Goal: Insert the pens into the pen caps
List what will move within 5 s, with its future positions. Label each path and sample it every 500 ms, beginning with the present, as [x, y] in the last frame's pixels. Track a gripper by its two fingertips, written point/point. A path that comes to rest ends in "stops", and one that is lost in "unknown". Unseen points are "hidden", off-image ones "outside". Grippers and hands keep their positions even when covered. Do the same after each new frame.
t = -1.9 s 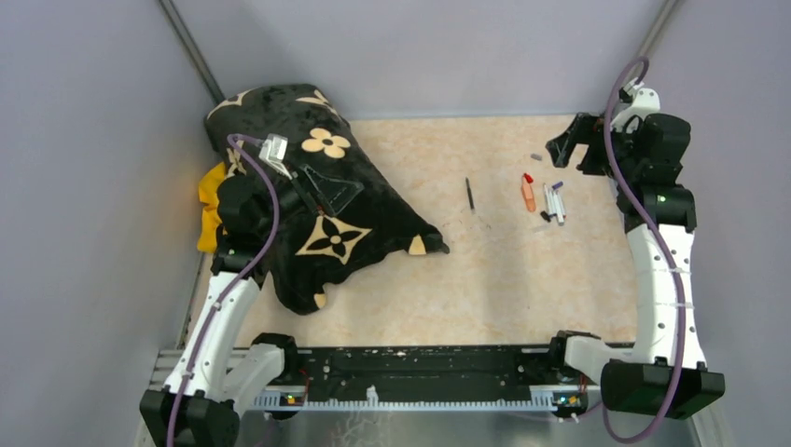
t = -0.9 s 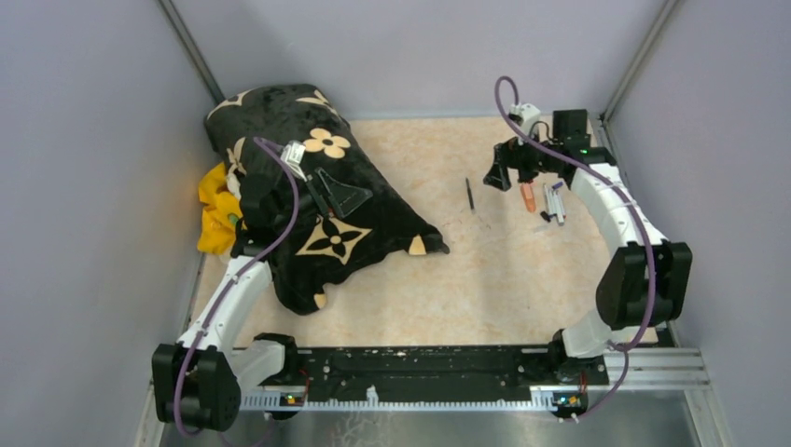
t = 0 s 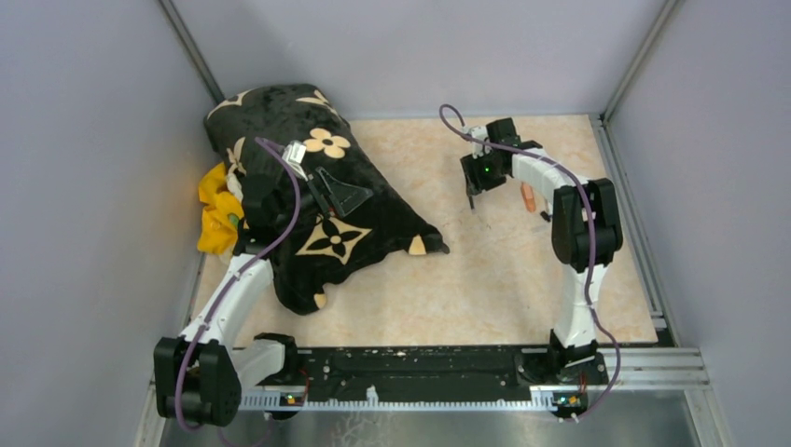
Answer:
thin black pen: [470, 195] [470, 195] [470, 197] [474, 201] [476, 206] [466, 210] [464, 210] [462, 211] [462, 206] [461, 200] [461, 197]
robot's left gripper: [356, 188]/[371, 191] [356, 188]/[371, 190] [358, 189]/[372, 193] [402, 208]/[412, 223] [424, 215]/[435, 223] [439, 213]/[450, 215] [454, 207]/[462, 209] [466, 205]/[466, 205] stops
robot's right gripper: [467, 194]/[479, 189] [466, 201]/[473, 198] [470, 200]/[472, 199] [479, 217]/[480, 216] [476, 215]/[477, 214] [468, 217]/[469, 216] [467, 216]/[467, 215] [464, 219]/[464, 218] [457, 233]/[458, 225] [455, 228]/[455, 227] [454, 226]/[454, 225]

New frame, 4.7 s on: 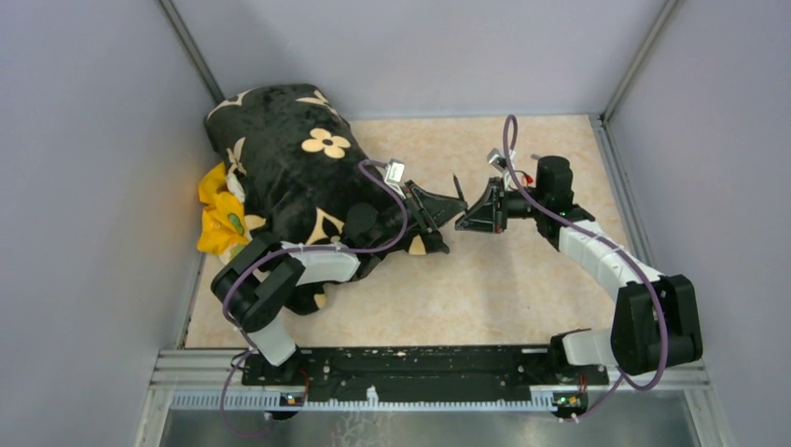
thin black pen: [461, 196] [461, 197] [460, 199] [449, 207] [433, 222] [412, 241] [390, 261] [389, 261] [389, 261] [389, 261] [396, 260]
robot's left gripper: [465, 201]/[467, 203] [467, 203]/[469, 205] [470, 201]/[471, 202] [462, 207]/[462, 207] [427, 228]/[427, 228] [418, 249]/[418, 249] [408, 257]/[408, 257] stops
robot's right gripper: [454, 225]/[454, 224] [454, 226]/[454, 225] [453, 226]/[453, 225] [456, 240]/[459, 225] [498, 242]/[510, 217] [529, 246]/[527, 220] [537, 236]/[533, 222] [540, 235]/[538, 227] [541, 233]/[540, 229] [541, 232]/[541, 231] [525, 241]/[525, 240]

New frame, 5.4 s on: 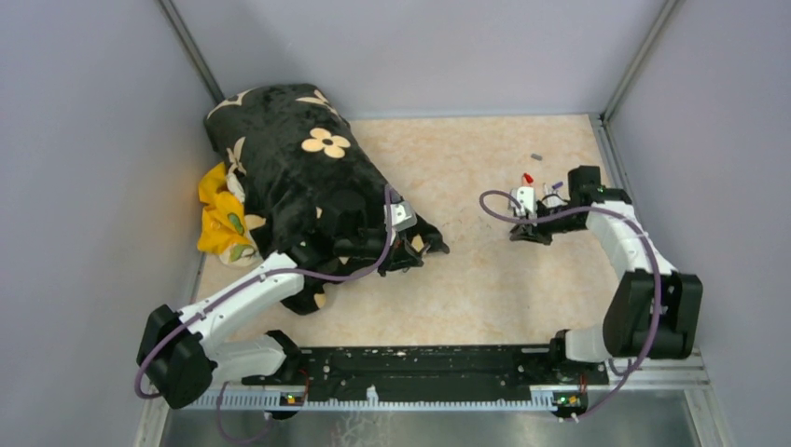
thin black pen: [417, 259] [438, 263] [451, 272] [454, 274] stops
clear pen cap: [510, 236] [500, 245] [497, 251] hidden hidden hidden hidden hidden hidden hidden hidden
robot's left gripper: [423, 262]/[423, 262] [445, 271]/[445, 271] [456, 281]/[456, 281] [458, 287]/[458, 287] [461, 286]/[461, 286] stops
robot's right gripper: [510, 236]/[510, 235] [498, 243]/[497, 242] [498, 251]/[497, 250] [495, 244]/[495, 243] [484, 245]/[484, 244] [482, 249]/[481, 248] stops

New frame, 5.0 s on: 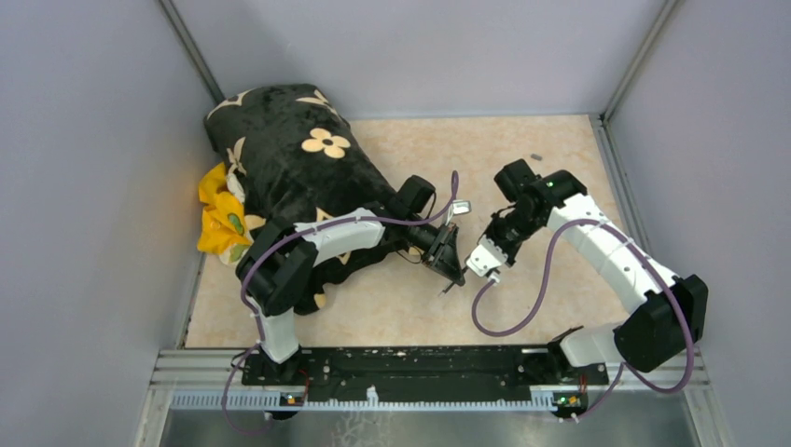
thin black pen: [459, 277] [460, 277] [462, 271] [466, 257] [466, 248] [458, 244] [454, 242] [456, 234] [462, 231] stops
robot's left gripper: [464, 283]/[464, 283] [465, 283]/[465, 283] [469, 278]/[469, 278] [476, 258]/[476, 258] [480, 240]/[480, 240] [466, 249]/[466, 249] [459, 248]/[459, 248] [462, 239]/[462, 239] [468, 238]/[468, 238] stops
robot's right gripper: [481, 252]/[480, 251] [480, 254]/[479, 253] [480, 252]/[479, 251] [486, 234]/[485, 234] [492, 238]/[481, 230] [489, 247]/[474, 225] [485, 233]/[491, 208] [478, 226]/[483, 210] [464, 221]/[469, 206] [461, 216]/[465, 206] [463, 211]/[463, 209]

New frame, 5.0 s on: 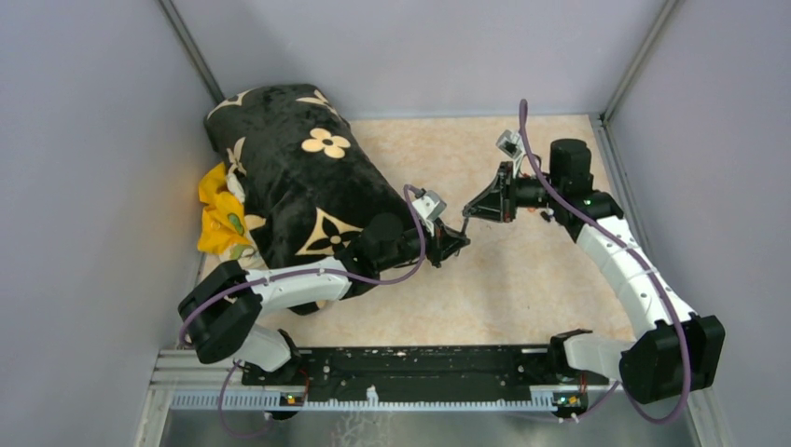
thin black pen: [463, 232] [453, 241] [444, 231] [443, 225] [438, 212] [438, 202] [443, 199] [446, 203] [460, 185] [457, 183] [449, 181]
clear pen cap: [468, 214] [458, 222] [451, 212] [448, 205] [438, 190] [431, 178] [436, 174] [437, 181] [449, 164] [445, 165] [439, 164]
robot's left gripper: [469, 238]/[469, 238] [457, 243]/[457, 243] [447, 228]/[447, 228] [450, 226]/[450, 226] [440, 227]/[440, 227] [451, 206]/[451, 206] [456, 202]/[456, 202] [442, 201]/[452, 207] [396, 212]/[421, 226] [388, 218]/[414, 232] [385, 221]/[412, 234]
robot's right gripper: [462, 211]/[463, 209] [454, 223]/[455, 221] [447, 213]/[447, 211] [446, 209]/[447, 206] [473, 229]/[475, 201] [457, 247]/[457, 227] [445, 230]/[445, 225] [449, 230]/[449, 230] [467, 207]/[467, 207] [459, 203]/[459, 202] [453, 199]/[458, 197]

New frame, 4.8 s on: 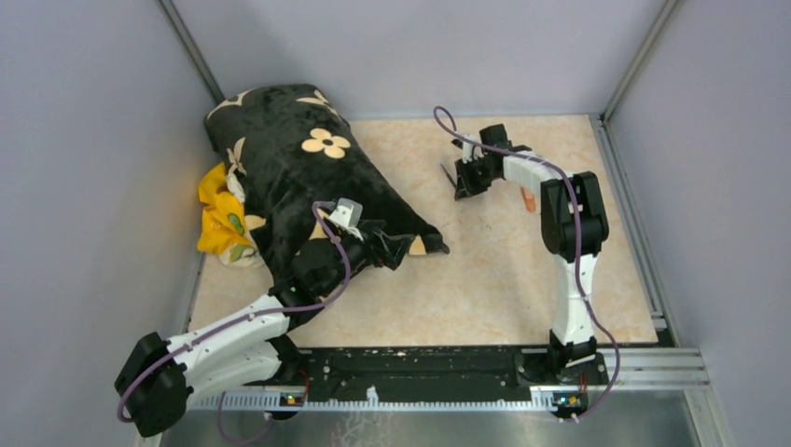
orange highlighter: [528, 195] [528, 195] [528, 195] [528, 195] [528, 195] [528, 195] [531, 195] [530, 195] [523, 201] [502, 201] [478, 201]
robot's left gripper: [386, 221]/[412, 234] [386, 226]/[412, 237] [399, 232]/[421, 241] [403, 236]/[424, 242] [402, 236]/[423, 242] [401, 236]/[423, 242] [401, 236]/[423, 242] [401, 236]/[423, 242] [404, 234]/[424, 241] [419, 237]/[433, 242] [449, 207]/[461, 210]
robot's right gripper: [455, 199]/[457, 198] [458, 209]/[468, 204] [482, 196]/[506, 178] [514, 192]/[539, 185] [520, 192]/[536, 189] [524, 196]/[537, 193] [525, 197]/[536, 195] [521, 200]/[532, 198] [520, 201]/[525, 199] [502, 209]/[507, 206] [477, 208]/[479, 204]

